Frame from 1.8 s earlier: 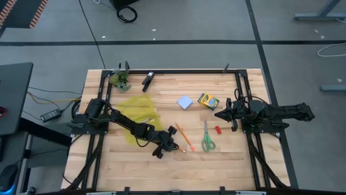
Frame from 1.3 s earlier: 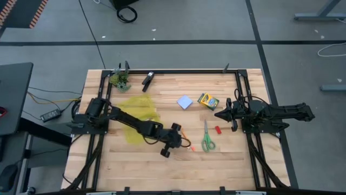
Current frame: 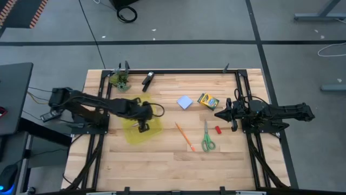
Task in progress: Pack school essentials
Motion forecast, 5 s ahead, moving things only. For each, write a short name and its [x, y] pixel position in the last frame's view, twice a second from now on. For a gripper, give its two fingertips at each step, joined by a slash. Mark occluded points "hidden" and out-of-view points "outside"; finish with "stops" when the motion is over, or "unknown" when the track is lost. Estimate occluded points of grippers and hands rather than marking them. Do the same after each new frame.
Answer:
orange eraser cap: [193, 149] [193, 149] [193, 149] [193, 149] [193, 149] [193, 149] [193, 149] [194, 148] [195, 148] [193, 145] [192, 142]
robot's left gripper: [146, 116]/[146, 116] [145, 118]/[145, 119] [149, 113]/[151, 118] [168, 114]/[168, 118] [182, 126]/[180, 130] [190, 135]/[187, 140] [192, 141]/[188, 146] [190, 144]/[188, 145] [189, 144]/[188, 144] [189, 142]/[188, 142] [187, 137]/[187, 137]

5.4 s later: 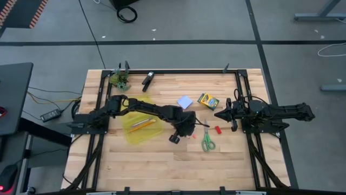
orange pencil: [178, 127] [173, 123] [169, 122] [168, 122] [168, 124] [168, 124] [166, 125] [165, 126] [163, 127] [160, 127] [160, 127]
robot's left gripper: [185, 135]/[185, 135] [185, 131]/[184, 132] [178, 128]/[178, 129] [178, 128]/[178, 128] [178, 129]/[178, 130] [178, 129]/[178, 130] [177, 130]/[176, 130] [174, 133]/[174, 134] [171, 134]/[171, 135] [171, 132]/[170, 132] [171, 131]/[171, 132]
robot's right gripper: [214, 115]/[214, 115] [214, 115]/[214, 115] [214, 115]/[214, 115] [214, 115]/[214, 115] [214, 111]/[214, 111] [207, 122]/[207, 122] [196, 133]/[197, 128] [196, 138]/[198, 133] [202, 143]/[204, 138] [196, 138]/[198, 133] [193, 140]/[195, 135]

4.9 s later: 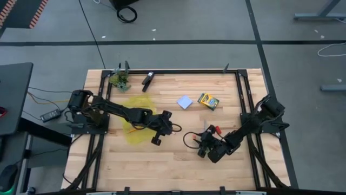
orange eraser cap: [194, 136] [194, 136] [194, 137] [190, 139] [187, 140] [184, 139] [183, 137] [182, 137] [181, 136] stops
robot's right gripper: [193, 139]/[195, 135] [192, 139]/[194, 135] [193, 138]/[194, 137] [190, 140]/[191, 139] [184, 142]/[184, 140] [183, 141]/[184, 139] [182, 139]/[183, 137] [182, 139]/[182, 136] [180, 136]/[180, 134] stops

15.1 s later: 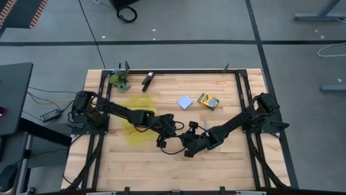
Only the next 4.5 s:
robot's right gripper: [180, 138]/[180, 136] [180, 138]/[180, 136] [179, 137]/[179, 136] [178, 137]/[179, 136] [178, 137]/[179, 135] [178, 138]/[179, 133] [180, 139]/[181, 132] [182, 140]/[183, 133] [185, 138]/[186, 131] [189, 134]/[190, 127]

